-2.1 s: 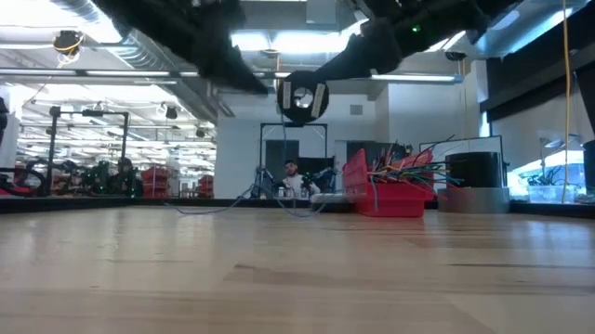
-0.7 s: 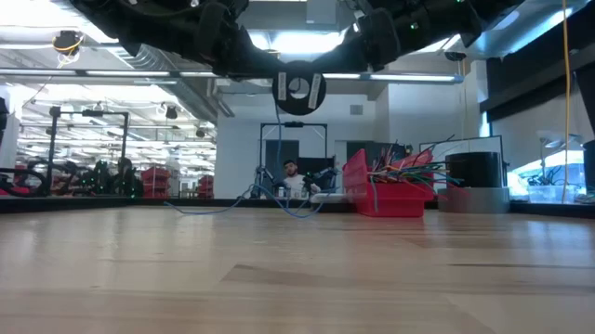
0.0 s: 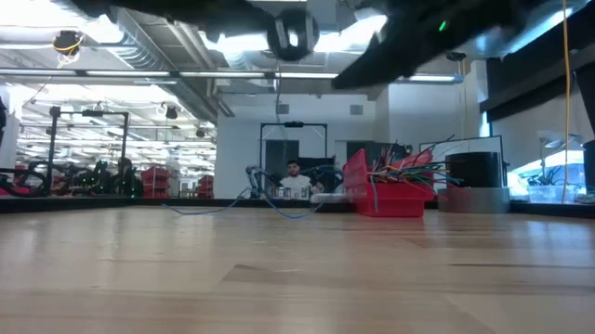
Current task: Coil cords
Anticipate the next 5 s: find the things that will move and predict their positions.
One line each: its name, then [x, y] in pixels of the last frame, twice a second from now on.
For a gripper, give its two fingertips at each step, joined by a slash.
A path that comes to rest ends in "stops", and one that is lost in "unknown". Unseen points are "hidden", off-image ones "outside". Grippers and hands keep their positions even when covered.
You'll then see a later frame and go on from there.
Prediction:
black spool: [293, 35] [288, 30] [283, 25] [286, 47] [309, 70] [322, 58] [324, 49] [325, 40] stops
blue cord: [270, 158] [267, 156] [265, 153] [276, 155] [296, 162] [297, 160] [293, 155] [290, 151] stops
robot's left gripper: [278, 25]/[278, 25] [276, 4]/[276, 4] [271, 8]/[271, 8] [270, 36]/[270, 36] [297, 60]/[297, 60] [307, 44]/[307, 44] [308, 30]/[308, 30] stops
robot's right gripper: [332, 85]/[334, 86] [289, 126]/[295, 121] [325, 109]/[326, 108] [341, 53]/[341, 54] [297, 30]/[297, 31] [296, 67]/[297, 68] [314, 86]/[319, 86] [353, 67]/[356, 68] [330, 97]/[334, 106] [312, 122]/[316, 127] [311, 120]/[311, 120]

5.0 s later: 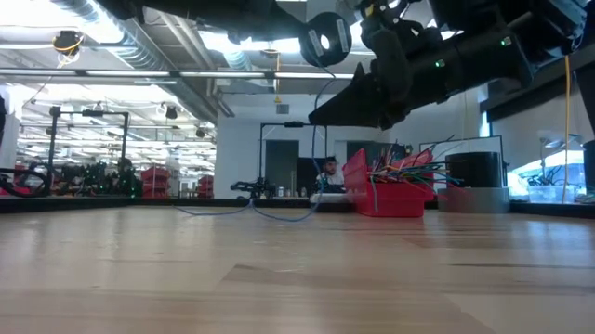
black spool: [325, 40] [309, 11] [301, 54] [317, 73] [323, 69] [324, 52] [324, 43] [324, 41] [321, 34] [313, 19] [310, 77]
blue cord: [290, 151] [296, 137] [301, 127] [295, 129] [285, 130] [288, 124] [293, 122] [294, 123] [294, 121] [303, 112] [321, 116]
robot's left gripper: [306, 32]/[306, 32] outside [282, 43]/[282, 43] [303, 58]/[303, 58] [308, 51]/[308, 51] [308, 46]/[308, 46] [305, 32]/[305, 32] [305, 32]/[305, 32] [305, 31]/[305, 31] outside [293, 59]/[293, 59]
robot's right gripper: [311, 120]/[311, 120] [332, 134]/[333, 134] [353, 61]/[353, 61] [316, 34]/[316, 34] [292, 74]/[293, 75] [320, 88]/[324, 87] [345, 111]/[349, 109] [314, 142]/[319, 142] [310, 133]/[311, 133] [344, 119]/[345, 119] [361, 58]/[361, 59]

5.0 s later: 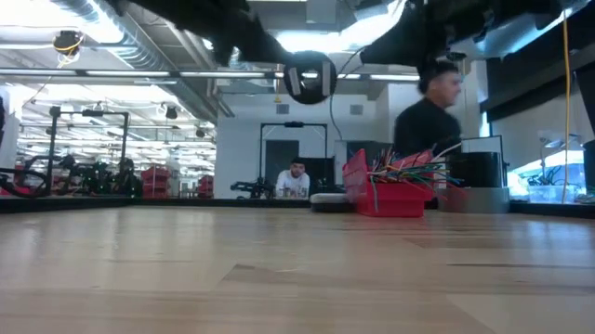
black spool: [310, 77] [328, 94] [343, 80] [339, 58] [335, 41] [330, 41] [316, 43] [308, 49] [328, 69] [317, 105] [261, 164]
blue cord: [321, 116] [318, 121] [307, 116] [321, 109] [332, 104] [329, 103] [331, 100] [332, 98] [333, 101] [318, 120] [280, 163]
robot's left gripper: [293, 59]/[293, 59] [312, 76]/[312, 76] [325, 65]/[325, 65] [329, 44]/[329, 44] [321, 21]/[321, 21] [320, 20]/[320, 20] [318, 8]/[318, 8] [296, 35]/[296, 35] [321, 63]/[322, 63] [328, 42]/[328, 42] [323, 35]/[323, 35]
robot's right gripper: [361, 58]/[361, 59] [331, 57]/[331, 59] [310, 62]/[310, 64] [326, 110]/[327, 111] [365, 106]/[366, 113] [335, 132]/[337, 140] [342, 157]/[343, 157] [363, 88]/[364, 89] [323, 56]/[323, 56] [313, 96]/[313, 96] [331, 118]/[332, 118]

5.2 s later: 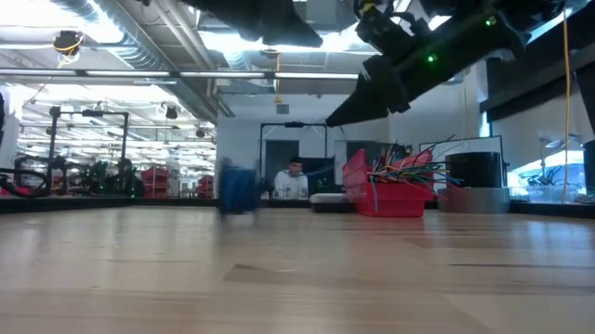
black spool: [239, 188] [203, 189] [239, 190] [265, 190] [276, 118] [288, 11] [294, 10] [289, 14] [293, 19] [304, 13] [296, 1]
blue cord: [265, 181] [233, 185] [261, 196] [287, 192] [304, 153] [309, 90] [311, 79] [310, 80] [315, 82] [297, 82] [288, 85]
robot's left gripper: [321, 44]/[321, 44] [281, 62]/[281, 63] [217, 132]/[199, 133] [240, 182]/[224, 185] [232, 152]/[231, 153] outside [273, 16]/[273, 16] [273, 11]/[273, 11] [269, 25]/[269, 25] [279, 19]/[279, 19] outside
robot's right gripper: [329, 123]/[331, 122] [335, 137]/[340, 134] [334, 139]/[337, 137] [337, 143]/[340, 140] [337, 142]/[340, 139] [342, 67]/[344, 68] [340, 15]/[342, 17] [328, 33]/[331, 30] [320, 3]/[320, 3] outside [282, 37]/[282, 37]

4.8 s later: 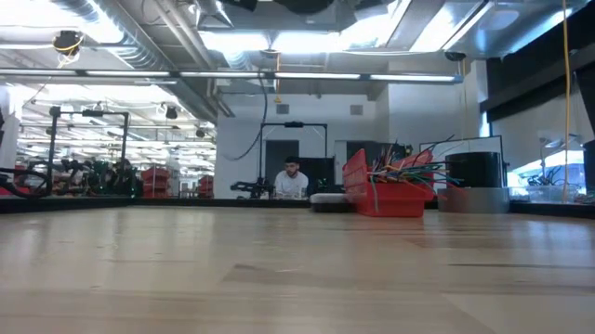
black spool: [305, 0] [283, 2] [280, 2] [297, 0] [273, 0] [265, 0] [270, 0] [273, 0] [275, 0] hidden hidden
blue cord: [262, 79] [328, 93] [336, 91] [317, 78] [366, 102] [246, 125] [260, 130] [286, 124] [328, 116] [337, 120] [335, 128]
robot's left gripper: outside outside [253, 20]/[253, 20] outside outside outside outside outside outside outside outside
robot's right gripper: outside [333, 89]/[332, 89] outside [317, 6]/[317, 6] [358, 87]/[358, 87] [372, 92]/[369, 95] [266, 70]/[270, 74] [258, 62]/[259, 63] [334, 26]/[334, 26] outside [322, 35]/[322, 35]

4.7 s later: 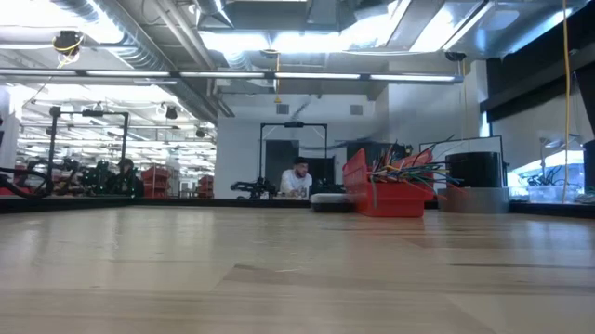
black spool: hidden hidden [265, 11] hidden hidden hidden hidden hidden [284, 0] [280, 0] hidden
blue cord: [325, 125] [344, 130] [381, 130] [377, 122] [390, 130] [406, 167] [407, 167] [407, 167] [407, 167] [406, 167] [412, 169]
robot's left gripper: outside outside [246, 9]/[246, 9] outside outside outside outside outside outside outside outside
robot's right gripper: outside [355, 58]/[355, 58] outside outside [389, 55]/[389, 55] [354, 59]/[350, 68] [341, 12]/[332, 29] [350, 31]/[339, 47] [343, 23]/[338, 31] [340, 20]/[339, 21] outside

